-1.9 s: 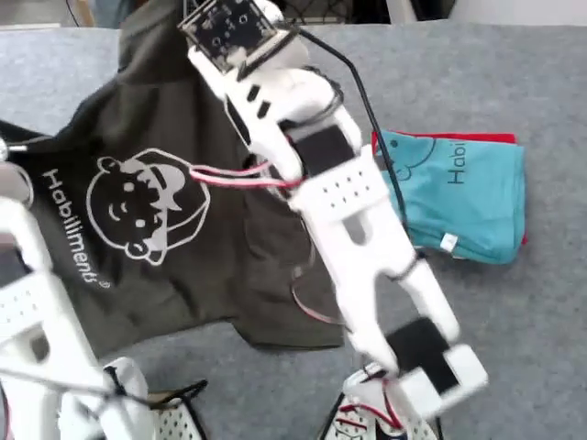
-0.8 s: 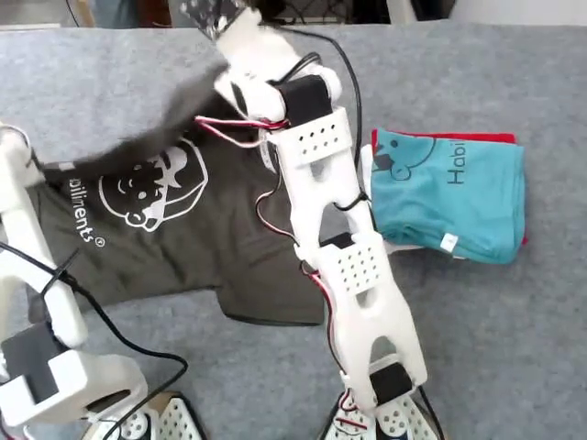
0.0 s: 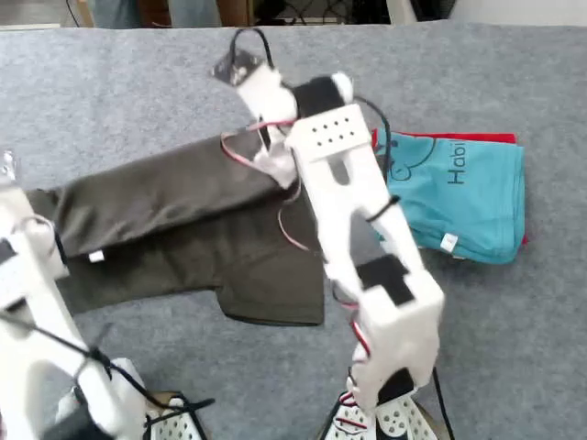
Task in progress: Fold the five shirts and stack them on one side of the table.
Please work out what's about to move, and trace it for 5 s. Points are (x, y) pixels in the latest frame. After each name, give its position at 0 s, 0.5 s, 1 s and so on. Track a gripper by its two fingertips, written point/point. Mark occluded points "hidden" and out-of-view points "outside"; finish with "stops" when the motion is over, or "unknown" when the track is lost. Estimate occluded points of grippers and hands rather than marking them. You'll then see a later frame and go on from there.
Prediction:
left gripper: (55, 263)/(61, 266) (55, 305)/(61, 308) (61, 323)/(67, 324) (41, 326)/(54, 321) (25, 328)/(43, 319) (26, 331)/(43, 323) (44, 346)/(57, 341) (48, 348)/(61, 343) stops
right gripper: (281, 177)/(288, 174) (294, 257)/(302, 254) (300, 283)/(307, 280) (296, 282)/(309, 276) (279, 275)/(298, 265) (227, 258)/(248, 246) (230, 291)/(250, 281) (237, 285)/(253, 273) (242, 284)/(257, 272) (247, 303)/(261, 291) (242, 299)/(253, 285)

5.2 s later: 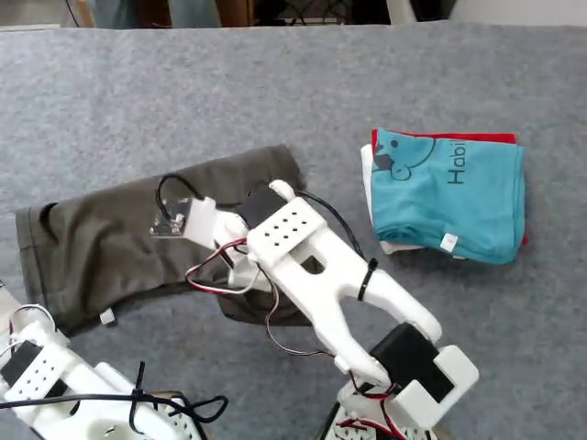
left gripper: (50, 349)/(62, 344) (50, 349)/(62, 344) (50, 332)/(63, 326) (50, 289)/(66, 282) (38, 243)/(57, 234) (32, 224)/(53, 212) (29, 223)/(50, 211) (29, 223)/(50, 211) (27, 221)/(48, 209) stops
right gripper: (236, 289)/(248, 272) (236, 304)/(248, 289) (240, 291)/(253, 276) (250, 233)/(267, 218) (264, 192)/(284, 178) (280, 175)/(302, 162) (278, 172)/(301, 160) (273, 168)/(296, 156) (268, 176)/(291, 164) (278, 173)/(297, 164) (289, 165)/(306, 158)

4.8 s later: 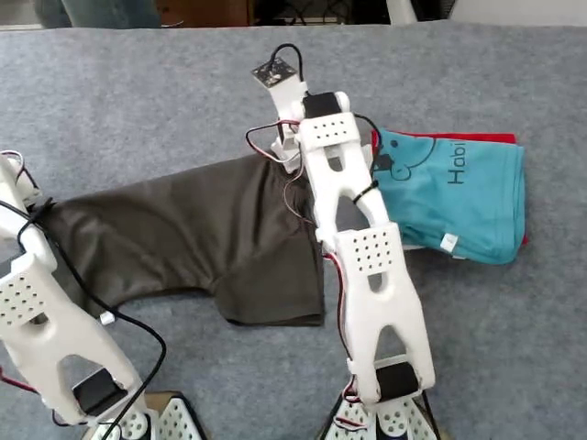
left gripper: (29, 218)/(48, 207) (28, 219)/(43, 209) (32, 219)/(44, 211) (40, 217)/(49, 211) (35, 213)/(44, 208) (31, 212)/(40, 207) (32, 222)/(46, 214) (34, 233)/(52, 224) (27, 235)/(44, 226) stops
right gripper: (285, 172)/(302, 165) (295, 154)/(313, 147) (292, 148)/(311, 140) (275, 166)/(294, 156) (281, 173)/(294, 166) (285, 177)/(296, 172) (286, 168)/(301, 162) (280, 182)/(298, 172) (265, 247)/(281, 231) (259, 285)/(272, 266) (258, 307)/(267, 286)

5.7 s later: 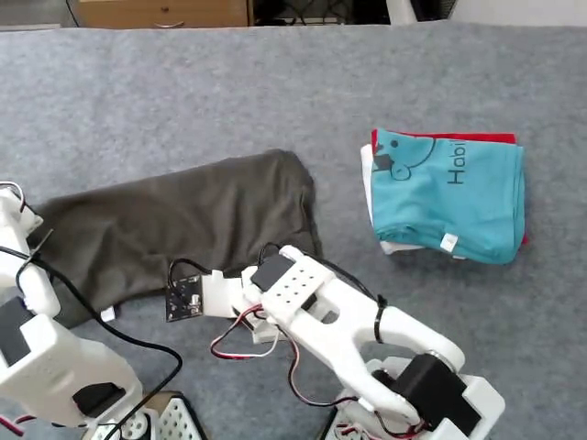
left gripper: (24, 236)/(40, 226) (24, 236)/(40, 226) (24, 236)/(40, 226) (24, 236)/(40, 226) (24, 236)/(40, 226) (24, 236)/(40, 226) (24, 236)/(40, 226) (24, 236)/(40, 226) (24, 236)/(40, 226) (21, 243)/(38, 231) (18, 251)/(35, 236)
right gripper: (257, 337)/(261, 313) (258, 340)/(262, 316) (255, 335)/(257, 323) (251, 313)/(253, 304) (247, 287)/(249, 279) (243, 262)/(245, 253) (238, 261)/(241, 250) (240, 244)/(245, 226) (242, 214)/(251, 198) (241, 206)/(252, 190) (239, 198)/(253, 182)

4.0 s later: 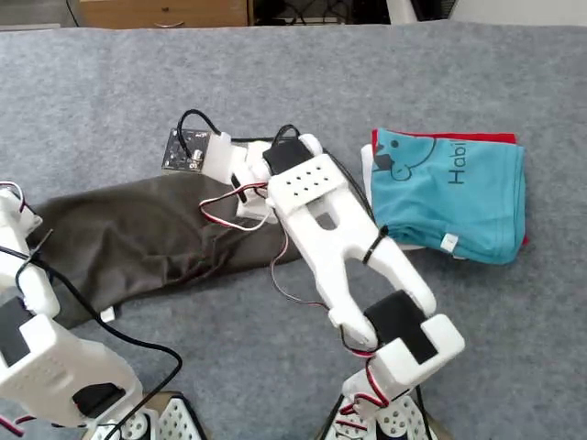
dark olive T-shirt: (168, 232) (168, 232) (168, 232) (168, 232) (168, 232) (168, 232) (168, 232) (178, 229) (220, 221) (236, 219) (242, 217)
left gripper: (24, 236)/(40, 226) (21, 243)/(38, 231) (18, 251)/(35, 236) (17, 260)/(34, 245) (19, 267)/(35, 256) (22, 256)/(33, 249) (25, 246)/(31, 241) (39, 223)/(46, 220) (161, 188)/(169, 188) (229, 189)/(236, 189) (274, 192)/(283, 193)
right gripper: (242, 214)/(251, 198) (241, 206)/(252, 190) (239, 198)/(253, 182) (238, 186)/(253, 172) (236, 174)/(251, 159) (236, 171)/(252, 156) (237, 169)/(252, 154) (282, 131)/(300, 118) (353, 93)/(374, 83) (375, 90)/(396, 81) (400, 79)/(421, 71)

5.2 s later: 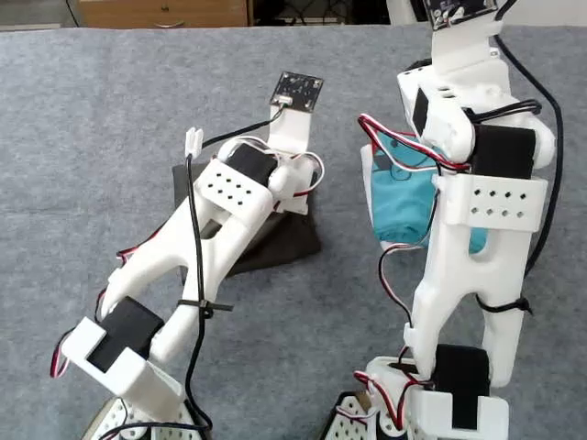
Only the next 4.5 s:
left gripper: (289, 195)/(298, 197) (165, 161)/(185, 158) (102, 197)/(124, 189) (91, 234)/(111, 224) stops
right gripper: (405, 76)/(427, 69) (372, 84)/(393, 75) (291, 146)/(314, 136) (252, 184)/(274, 173) (262, 181)/(280, 172) (272, 179)/(285, 172) (282, 177)/(291, 171) (294, 160)/(306, 154) (249, 182)/(266, 172) (229, 191)/(246, 180)

